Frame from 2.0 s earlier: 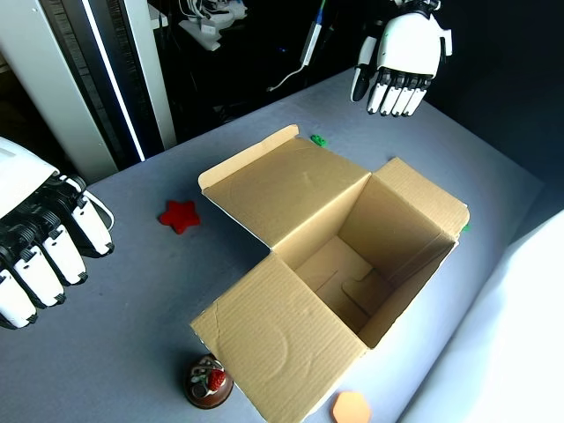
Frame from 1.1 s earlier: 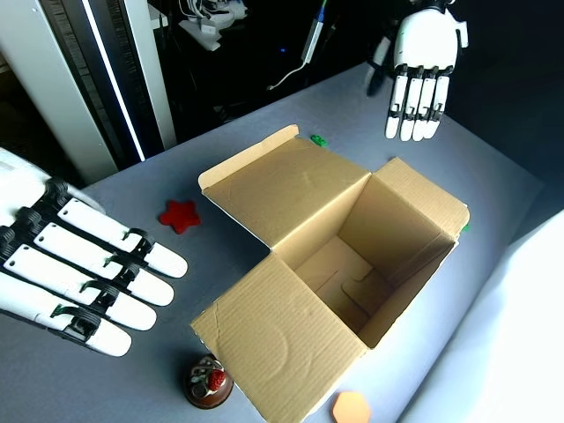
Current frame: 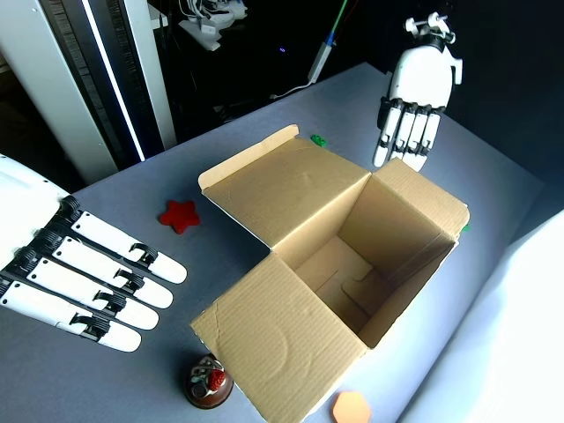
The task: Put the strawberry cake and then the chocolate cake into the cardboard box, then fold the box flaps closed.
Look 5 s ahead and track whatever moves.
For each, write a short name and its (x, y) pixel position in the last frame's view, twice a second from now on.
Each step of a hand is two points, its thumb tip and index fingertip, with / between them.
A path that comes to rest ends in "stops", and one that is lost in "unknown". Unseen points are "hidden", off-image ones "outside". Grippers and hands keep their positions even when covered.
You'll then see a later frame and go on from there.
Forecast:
strawberry cake: hidden hidden hidden hidden hidden hidden hidden hidden hidden (439, 151) (453, 146)
left robot hand: (75, 247)/(184, 278) (75, 247)/(183, 278) (75, 247)/(183, 279) (76, 246)/(186, 277) (77, 245)/(188, 276) (78, 245)/(187, 276) (77, 245)/(186, 277) (76, 246)/(184, 278) (75, 247)/(183, 279) (72, 248)/(180, 281) (68, 250)/(175, 285)
right robot hand: (382, 129)/(377, 166) (387, 151)/(389, 173) (382, 171)/(389, 194) (396, 183)/(399, 206) (392, 186)/(394, 207) (394, 188)/(396, 206) (397, 185)/(399, 201) (399, 177)/(403, 194) (404, 167)/(409, 184) (422, 153)/(427, 170) (435, 146)/(433, 167)

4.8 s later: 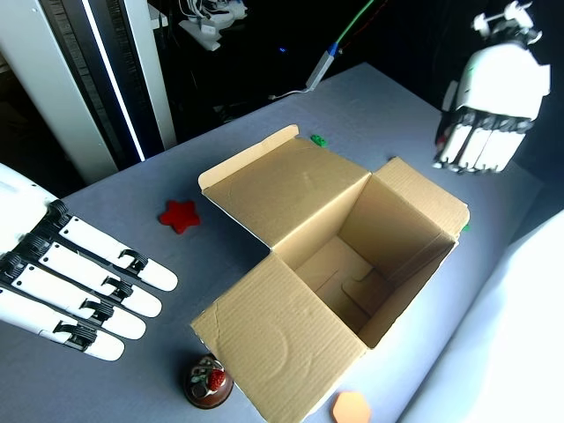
strawberry cake: (458, 143) (446, 151) (434, 159) (400, 182) (376, 210) (366, 257) (358, 294) stops
left robot hand: (69, 250)/(175, 285) (67, 251)/(174, 285) (64, 251)/(173, 286) (61, 261)/(167, 301) (64, 264)/(165, 317) (73, 273)/(162, 336) (97, 293)/(174, 362) (142, 313)/(214, 392) (187, 334)/(253, 421) (206, 343)/(268, 421) (208, 350)/(253, 411)
right robot hand: (440, 144)/(441, 163) (427, 149)/(421, 172) (415, 155)/(400, 181) (379, 174)/(358, 201) (354, 196)/(333, 224) (345, 185)/(327, 245) (346, 158)/(339, 244) (367, 138)/(378, 210) (387, 117)/(417, 176) (358, 108)/(376, 171) (363, 109)/(392, 168)

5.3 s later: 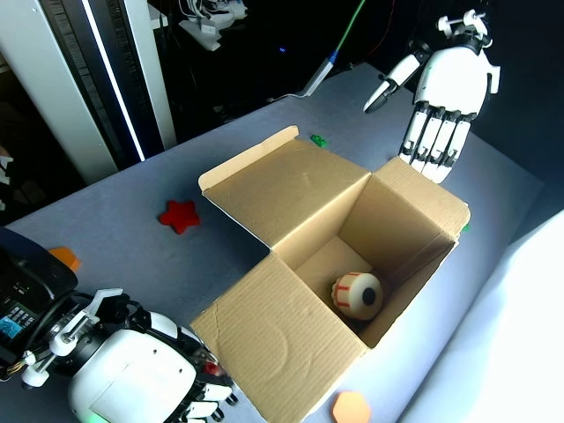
chocolate cake: (203, 372) (179, 371) (142, 396) (155, 388) hidden hidden hidden hidden hidden (310, 301) (310, 301)
left robot hand: (210, 353)/(231, 393) (188, 354)/(210, 394) (153, 375)/(177, 419) (183, 353)/(219, 398) (276, 283)/(317, 306) (338, 230)/(372, 245) (352, 217)/(393, 230) (337, 198)/(431, 223) (289, 206)/(452, 258) (278, 238)/(405, 352) (176, 323)/(181, 421)
right robot hand: (366, 111)/(401, 167) (361, 117)/(396, 170) (353, 123)/(389, 173) (360, 128)/(399, 175) (360, 131)/(398, 177) (363, 132)/(403, 179) (364, 133)/(404, 180) (364, 134)/(406, 181) (374, 134)/(417, 182) (378, 126)/(429, 174) (368, 124)/(413, 182)

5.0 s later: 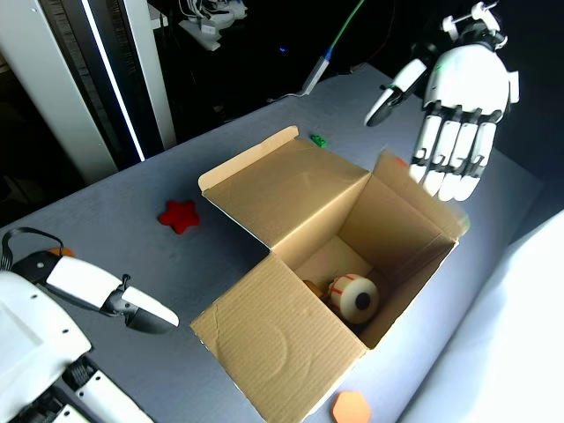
cardboard box: (329, 268) (322, 271) (322, 272) (326, 262) (331, 252) (333, 248) (333, 249) (333, 248) (330, 238) (342, 245) (365, 269)
left robot hand: (176, 323)/(181, 421) (170, 299)/(202, 382) (192, 267)/(231, 333) (216, 236)/(262, 304) (240, 205)/(293, 274) (259, 198)/(317, 264) (257, 199)/(317, 263) (231, 217)/(281, 310) (191, 246)/(224, 376) (184, 249)/(215, 389) (183, 252)/(213, 397)
right robot hand: (368, 124)/(413, 182) (349, 139)/(382, 210) (330, 147)/(350, 217) (355, 141)/(384, 208) (380, 135)/(418, 199) (382, 126)/(420, 185) (339, 113)/(360, 169) (303, 115)/(317, 160) (278, 107)/(298, 145) (288, 97)/(311, 145) (316, 94)/(337, 159)

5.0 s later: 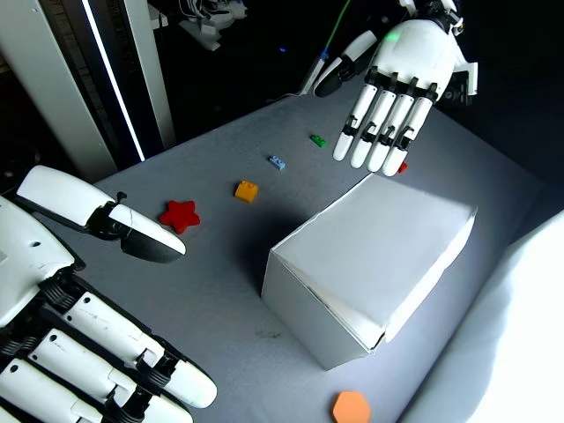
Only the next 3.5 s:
left robot hand: (183, 252)/(213, 397) (185, 252)/(215, 397) (189, 248)/(220, 391) (187, 249)/(218, 391) (190, 241)/(226, 366) (191, 228)/(234, 333) (188, 229)/(218, 310) (181, 237)/(187, 290)
right robot hand: (316, 94)/(337, 159) (349, 136)/(382, 210) (353, 165)/(393, 241) (358, 144)/(394, 214) (352, 111)/(381, 172) (314, 84)/(328, 142) (305, 73)/(309, 120) (325, 70)/(323, 97)

